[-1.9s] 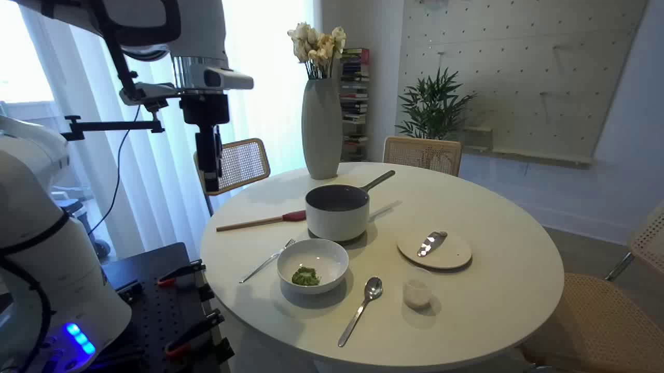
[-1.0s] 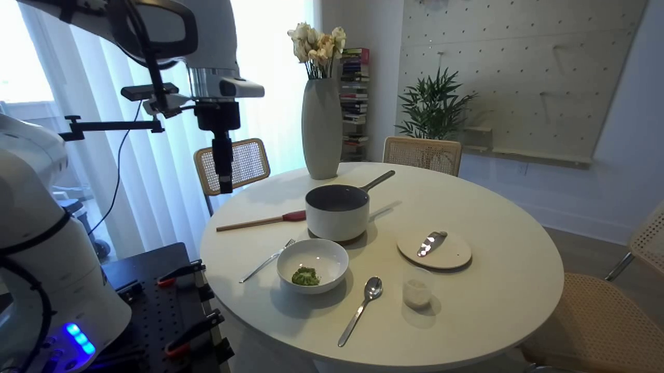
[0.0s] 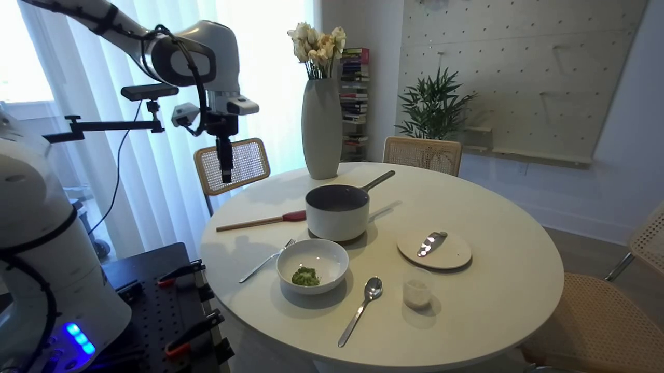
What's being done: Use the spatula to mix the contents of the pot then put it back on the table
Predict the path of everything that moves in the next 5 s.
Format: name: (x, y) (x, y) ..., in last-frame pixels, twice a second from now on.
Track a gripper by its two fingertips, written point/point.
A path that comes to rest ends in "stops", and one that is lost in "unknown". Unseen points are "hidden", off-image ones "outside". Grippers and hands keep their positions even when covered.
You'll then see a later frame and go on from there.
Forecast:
red spatula with wooden handle: (266, 221) (266, 221) (266, 221) (266, 221) (266, 221) (266, 221) (266, 221) (266, 221) (268, 219) (277, 201) (281, 178)
gripper: (229, 182)/(225, 169) (219, 186)/(218, 175) (220, 203)/(220, 192) (218, 216)/(218, 204) (220, 223)/(221, 212) (227, 227)/(227, 216) (233, 231)/(232, 221) (237, 227)/(237, 224) (238, 227)/(239, 225) (247, 209)/(247, 207) (252, 182)/(251, 180)

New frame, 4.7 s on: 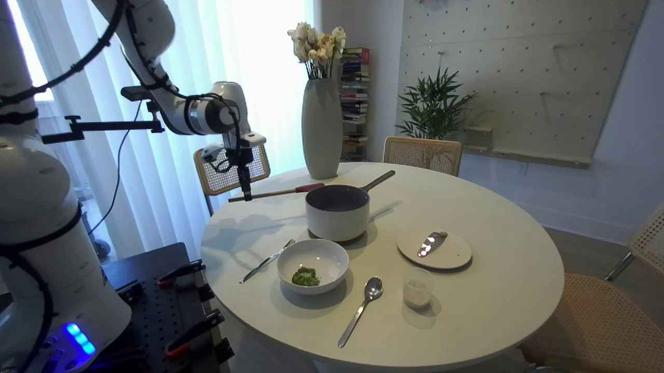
red spatula with wooden handle: (280, 193) (282, 171) (284, 149) (284, 138) (283, 141) (286, 143) (283, 145) (280, 149) (282, 160) (283, 170) (286, 177)
gripper: (249, 200)/(249, 198) (251, 174)/(250, 173) (251, 152)/(250, 151) (255, 135)/(253, 135) (255, 135)/(252, 134) (261, 136)/(258, 135) (256, 141)/(253, 140) (254, 134)/(251, 133) (259, 140)/(256, 139) (263, 153)/(260, 152) (262, 157)/(259, 156)

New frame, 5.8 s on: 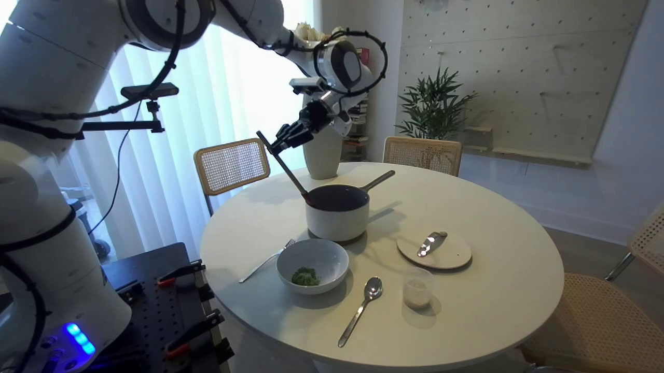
red spatula with wooden handle: (294, 179) (298, 182) (303, 185) (309, 187) (319, 188) (326, 189) (323, 185) (309, 178) (306, 178) (316, 184) (326, 188)
gripper: (273, 155)/(270, 154) (282, 164)/(279, 163) (284, 166)/(281, 164) (290, 167)/(288, 165) (302, 168)/(300, 167) (312, 173)/(310, 172) (306, 168)/(304, 167) (293, 155)/(291, 153) (288, 155)/(286, 153) (299, 165)/(297, 163) (309, 171)/(307, 169)

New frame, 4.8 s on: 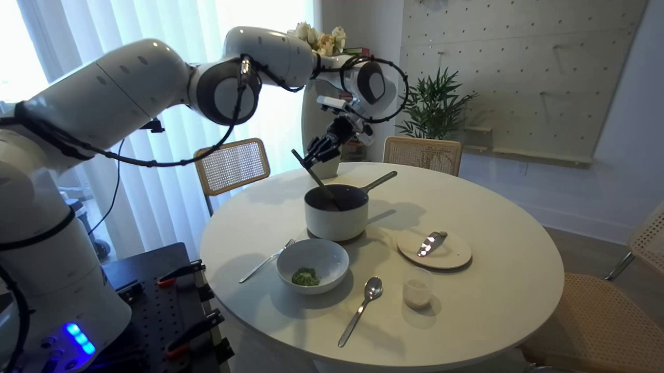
red spatula with wooden handle: (323, 187) (329, 189) (323, 186) (311, 181) (312, 180) (318, 177) (323, 173) (322, 155) (322, 137) (319, 115) (305, 90)
gripper: (306, 169)/(303, 167) (314, 173)/(312, 171) (307, 169)/(305, 168) (295, 159)/(293, 157) (297, 159)/(294, 158) (300, 160)/(297, 158) (304, 154)/(302, 153) (305, 143)/(302, 141) (302, 124)/(299, 124) (298, 100)/(295, 99) (282, 76)/(279, 76)

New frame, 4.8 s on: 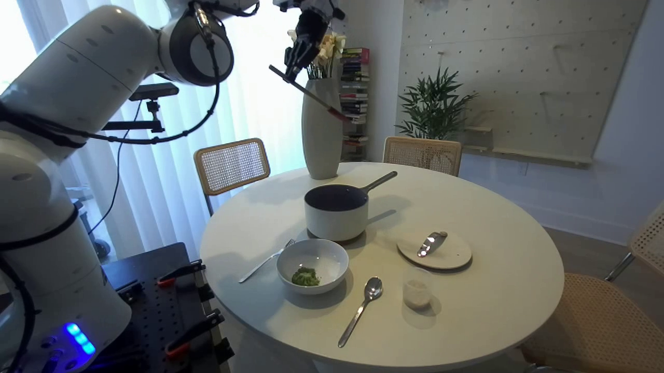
red spatula with wooden handle: (313, 96) (292, 81) (263, 74) (237, 79) (231, 92) (234, 113) (243, 128) (254, 141) (265, 152) (275, 161) (284, 172)
gripper: (290, 83)/(287, 82) (268, 67)/(265, 67) (236, 57)/(234, 57) (210, 52)/(207, 53) (208, 69)/(206, 69) (214, 89)/(211, 89) (225, 109)/(223, 109) (232, 122)/(230, 123) (245, 136)/(244, 137) (252, 147)/(251, 148) (259, 158)/(258, 158)

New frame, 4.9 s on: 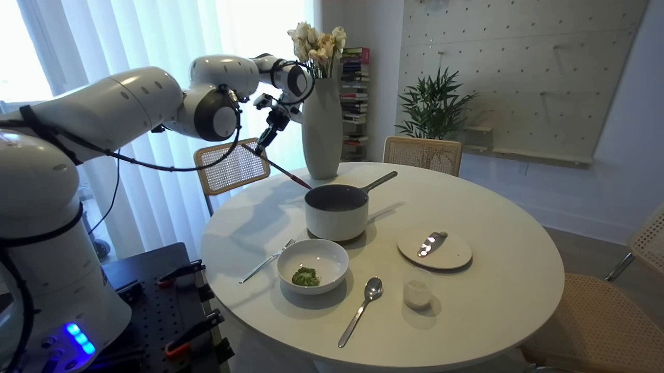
red spatula with wooden handle: (281, 170) (290, 178) (290, 183) (289, 186) (288, 191) (286, 197) (285, 201) stops
gripper: (257, 155)/(255, 155) (265, 165)/(264, 165) (265, 172)/(265, 172) (264, 177)/(263, 177) (261, 187)/(260, 187) (257, 198)/(256, 198) (258, 203)/(257, 203) (263, 203)/(259, 202) (270, 197)/(266, 194) (274, 187)/(270, 183) (273, 173)/(267, 170)

